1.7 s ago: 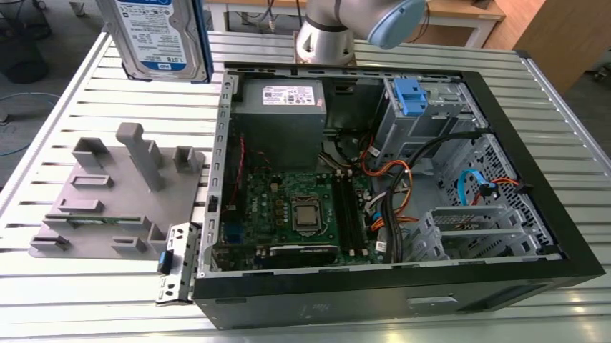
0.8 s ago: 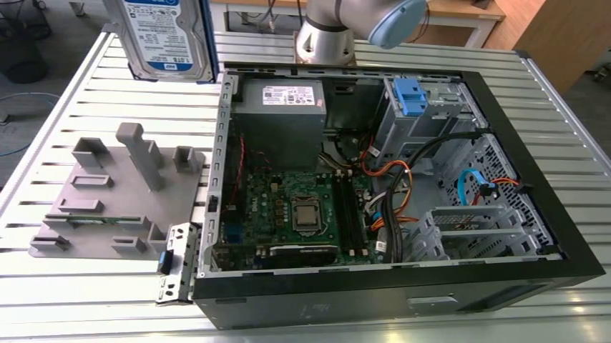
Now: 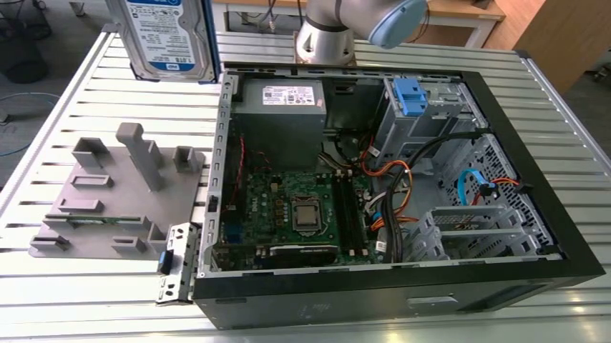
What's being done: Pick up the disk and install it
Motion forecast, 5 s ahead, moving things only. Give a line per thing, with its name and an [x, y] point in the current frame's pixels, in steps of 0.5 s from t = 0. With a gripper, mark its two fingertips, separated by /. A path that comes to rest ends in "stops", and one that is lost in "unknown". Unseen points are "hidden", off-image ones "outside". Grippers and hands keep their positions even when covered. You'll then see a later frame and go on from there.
hard disk in blue caddy: [162, 23] [165, 23] [168, 23] [171, 24] [173, 24] [175, 24] [176, 24] [180, 24] [186, 24] [192, 24] [197, 24]

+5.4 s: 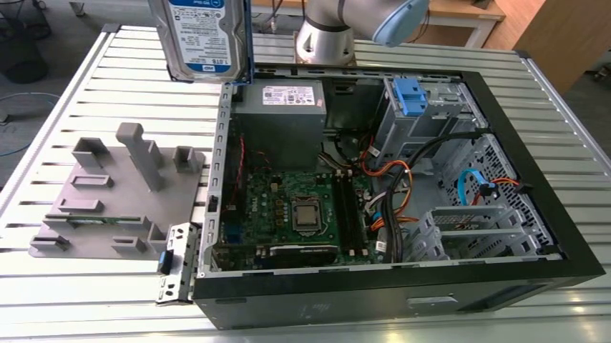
hard disk in blue caddy: [200, 24] [201, 24] [204, 24] [207, 25] [210, 25] [214, 25] [218, 25] [223, 25] [227, 25] [237, 25] [248, 26]

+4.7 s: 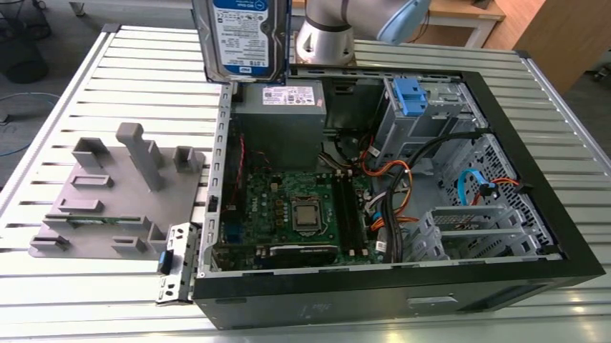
hard disk in blue caddy: [242, 26] [252, 26] [266, 27] [281, 28] [300, 29] [315, 30] [333, 30] [347, 31] [357, 32] stops

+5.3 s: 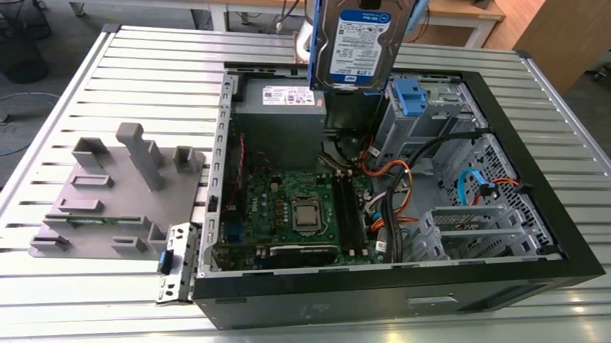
hard disk in blue caddy: [360, 35] [362, 38] [362, 42] [363, 46] [364, 50] [366, 56] [368, 61] [369, 66] [370, 68] stops
black robot gripper: [369, 9]/[368, 2] [371, 12]/[369, 4] [372, 15]/[371, 7] [374, 19]/[372, 12] [376, 25]/[374, 17] [378, 31]/[376, 22] [380, 36]/[378, 28] [382, 42]/[379, 33] [382, 45]/[380, 36] stops

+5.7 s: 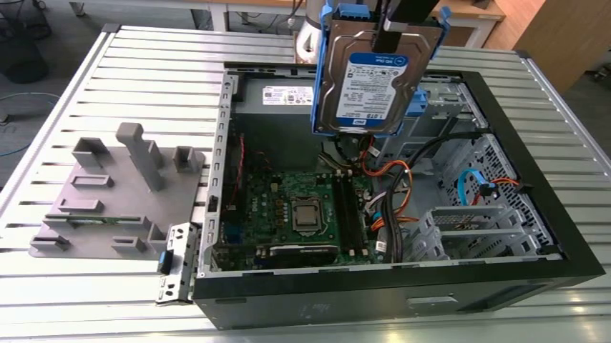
hard disk in blue caddy: [372, 74] [373, 77] [375, 81] [376, 87] [378, 92] [380, 97] [381, 101] [383, 106] stops
black robot gripper: [385, 51]/[382, 43] [386, 55]/[383, 46] [387, 59]/[384, 50] [389, 66]/[386, 56] [391, 72]/[388, 62] [393, 77]/[390, 68] [395, 82]/[392, 72] [397, 87]/[393, 78] [398, 91]/[394, 81] stops

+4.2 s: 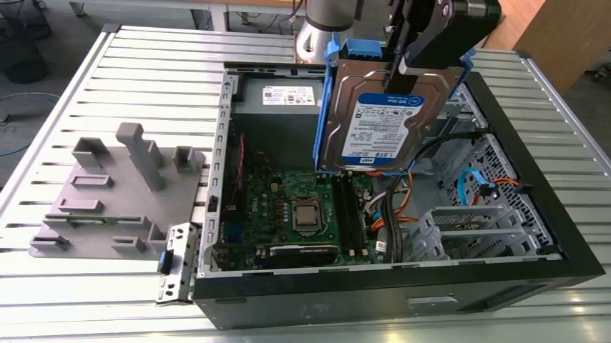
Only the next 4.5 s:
hard disk in blue caddy: [384, 111] [384, 111] [384, 111] [385, 114] [386, 118] [388, 124] [391, 131] [393, 137] [398, 138] [404, 139]
black robot gripper: [398, 92]/[394, 82] [398, 92]/[394, 82] [399, 94]/[395, 83] [399, 97]/[396, 86] [400, 101]/[396, 91] [403, 108]/[399, 98] [405, 116]/[401, 104] [408, 123]/[404, 111] [413, 125]/[408, 114] [419, 127]/[414, 115]

